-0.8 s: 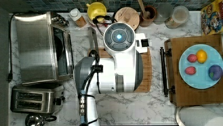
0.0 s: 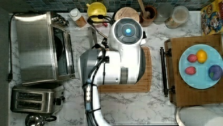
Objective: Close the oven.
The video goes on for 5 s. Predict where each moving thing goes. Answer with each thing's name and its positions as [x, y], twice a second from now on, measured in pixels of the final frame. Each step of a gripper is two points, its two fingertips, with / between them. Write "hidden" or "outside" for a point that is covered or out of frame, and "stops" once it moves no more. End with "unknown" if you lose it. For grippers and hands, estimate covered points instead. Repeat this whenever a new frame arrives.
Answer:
gripper: [116, 50]/[113, 49] [112, 52]/[109, 52] [117, 56]/[114, 55] [119, 47]/[117, 47] [108, 43]/[106, 43] [103, 44]/[101, 44] [101, 45]/[99, 45] [101, 47]/[100, 47] [102, 47]/[100, 47] [101, 49]/[99, 49] [100, 51]/[98, 51]

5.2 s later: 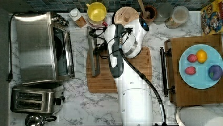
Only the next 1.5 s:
gripper: [98, 51]/[96, 51] [86, 53]/[83, 54] [50, 52]/[47, 53] [27, 65]/[24, 67]

